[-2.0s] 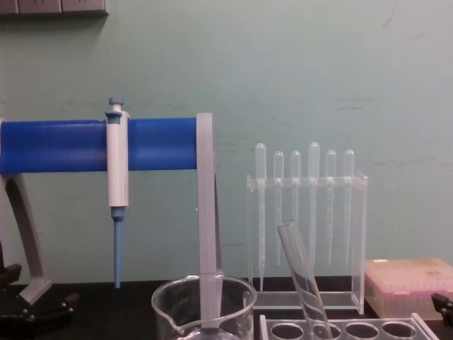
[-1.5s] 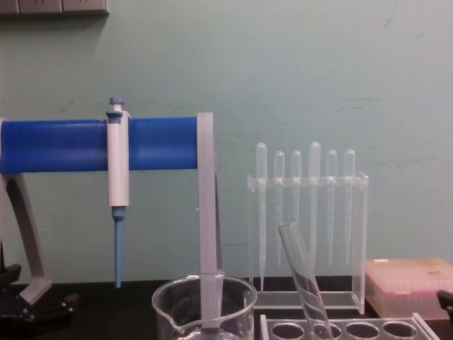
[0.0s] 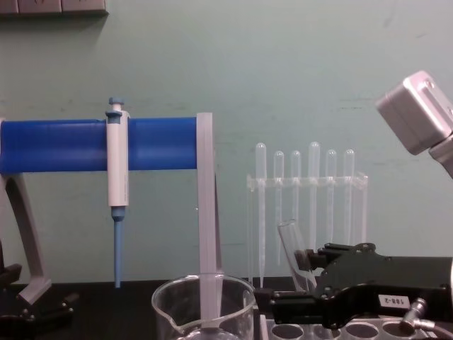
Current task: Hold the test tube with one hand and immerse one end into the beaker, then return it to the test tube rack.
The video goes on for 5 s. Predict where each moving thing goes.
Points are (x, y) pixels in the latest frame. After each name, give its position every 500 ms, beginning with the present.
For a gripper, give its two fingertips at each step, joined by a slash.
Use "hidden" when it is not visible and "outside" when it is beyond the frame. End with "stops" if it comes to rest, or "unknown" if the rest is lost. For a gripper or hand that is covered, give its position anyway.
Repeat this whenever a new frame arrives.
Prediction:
glass test tube: (315, 312) (316, 306) (320, 286) (329, 244) (334, 219) stops
robot's right gripper: (263, 301)/(301, 260) (281, 281)/(301, 261) (298, 231)/(310, 224) (317, 167)/(329, 163) stops

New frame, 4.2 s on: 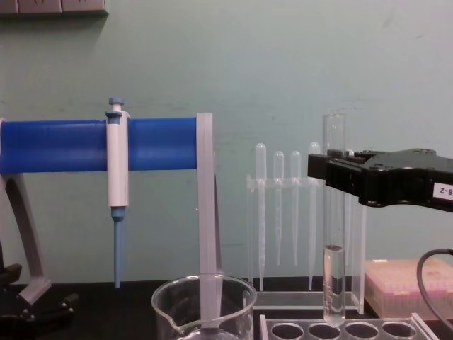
glass test tube: (334, 220) (334, 220) (334, 220) (334, 220) (334, 220) (334, 220) (274, 214) (214, 207) (206, 267) (209, 287) (209, 288)
robot's right gripper: (316, 167)/(328, 162) (316, 167)/(328, 162) (316, 167)/(328, 162) (316, 167)/(328, 162) (316, 167)/(328, 162) (316, 167)/(328, 162) (253, 120)/(267, 116) (185, 141)/(199, 136) (187, 227)/(200, 220) (190, 241)/(203, 234) (190, 241)/(203, 234)

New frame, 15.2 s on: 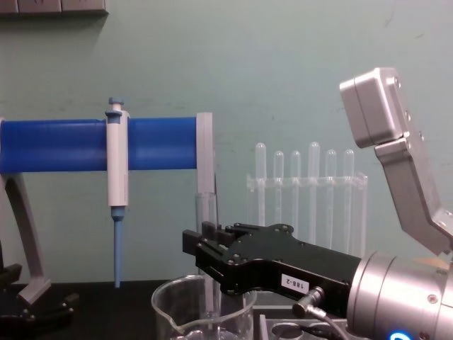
glass test tube: (209, 288) (210, 269) (212, 221) (287, 147) (338, 234) (329, 242) (327, 243) (333, 248) (336, 270) (323, 302) (317, 310)
robot's right gripper: (190, 241)/(203, 233) (190, 241)/(203, 233) (195, 157)/(209, 151) (278, 99)/(291, 95) (322, 185)/(335, 179) (313, 197)/(326, 190) (307, 193)/(321, 187) (320, 196)/(334, 190) (318, 228)/(331, 221) (303, 264)/(316, 256) (296, 282)/(322, 266)

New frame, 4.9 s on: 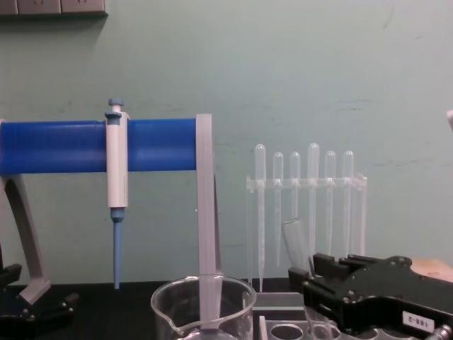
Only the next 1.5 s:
robot's right gripper: (296, 279)/(317, 266) (336, 305)/(386, 273) (439, 300)/outside (443, 309)/outside

